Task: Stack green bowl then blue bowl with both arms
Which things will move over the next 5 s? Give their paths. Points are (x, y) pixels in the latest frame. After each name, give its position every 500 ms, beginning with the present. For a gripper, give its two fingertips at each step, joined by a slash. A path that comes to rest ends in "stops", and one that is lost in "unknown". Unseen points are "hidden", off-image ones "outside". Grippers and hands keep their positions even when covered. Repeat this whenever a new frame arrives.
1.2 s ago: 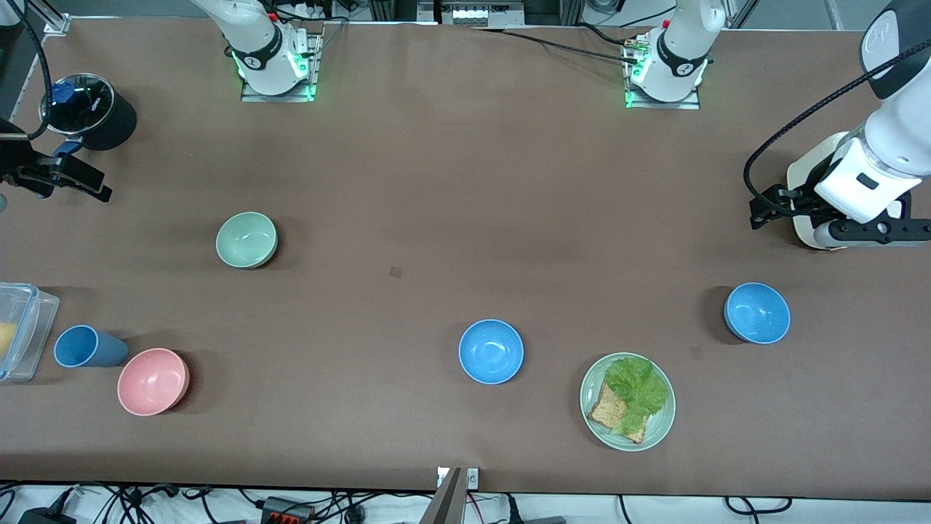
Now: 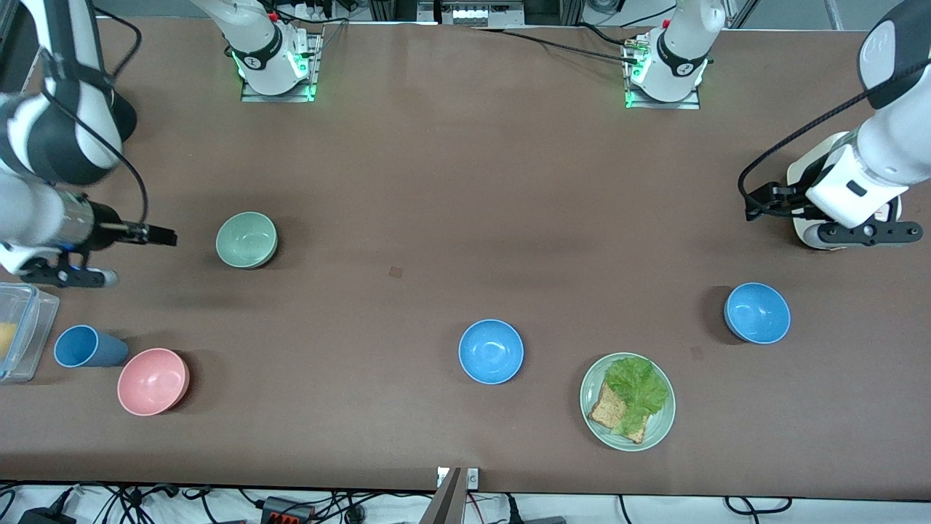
green bowl: (246, 240) (246, 240) (246, 240) (251, 240) (293, 245) (346, 240) (399, 233) (452, 226) stops
blue bowl: (756, 313) (756, 313) (756, 313) (756, 313) (756, 313) (756, 307) (755, 300) (754, 293) (693, 254) (577, 229) (487, 220)
robot's left gripper: (749, 216)/(803, 215) (747, 253)/(796, 254) (782, 291)/(825, 293) (776, 308)/(816, 310) (766, 314)/(802, 315) (778, 315)/(797, 318) (785, 317)/(787, 317) (782, 302)/(784, 303) (732, 256)/(734, 256) (600, 225)/(602, 225) (514, 216)/(516, 215)
robot's right gripper: (126, 235)/(172, 240) (177, 255)/(218, 257) (198, 243)/(236, 246) (220, 237)/(231, 237) (256, 245)/(258, 245) (349, 233)/(350, 233) (418, 222)/(419, 222) (420, 225)/(436, 227) (319, 252)/(362, 259) (216, 262)/(262, 271) (150, 267)/(198, 279)

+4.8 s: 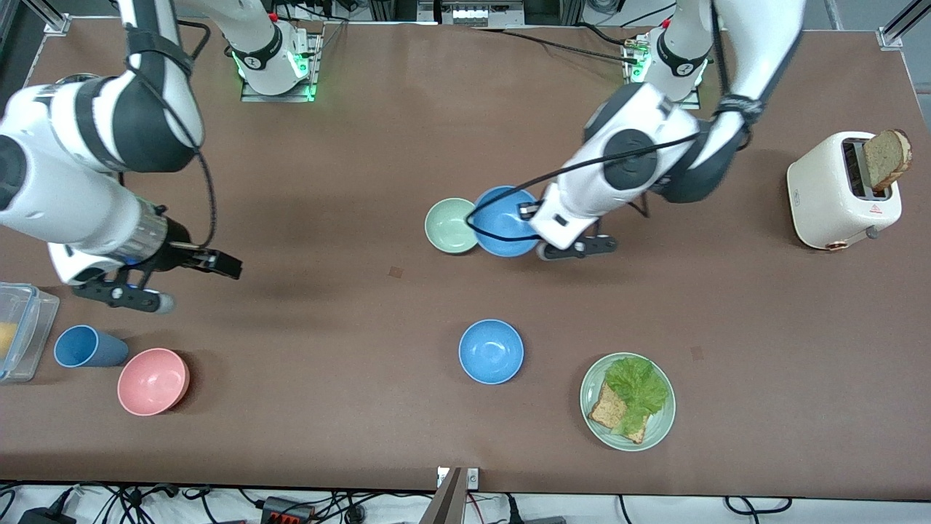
blue bowl: (508, 221) (473, 219) (456, 217) stops
robot's left gripper: (537, 217)/(539, 217) (497, 219)/(499, 218) (486, 215)/(488, 215) (477, 219)/(493, 216) (508, 247)/(534, 241) (608, 276)/(652, 280) (668, 279)/(717, 291) (764, 243)/(820, 245) (771, 214)/(828, 215) (769, 206)/(826, 208) (766, 205)/(821, 203)
robot's right gripper: (187, 262)/(234, 273) (92, 261)/(143, 273) (30, 240)/(85, 247) (28, 224)/(84, 231) (26, 215)/(84, 219) (35, 213)/(92, 216) (27, 215)/(85, 218) (33, 216)/(91, 218) (46, 217)/(104, 217) (50, 211)/(108, 211) (60, 195)/(117, 195)

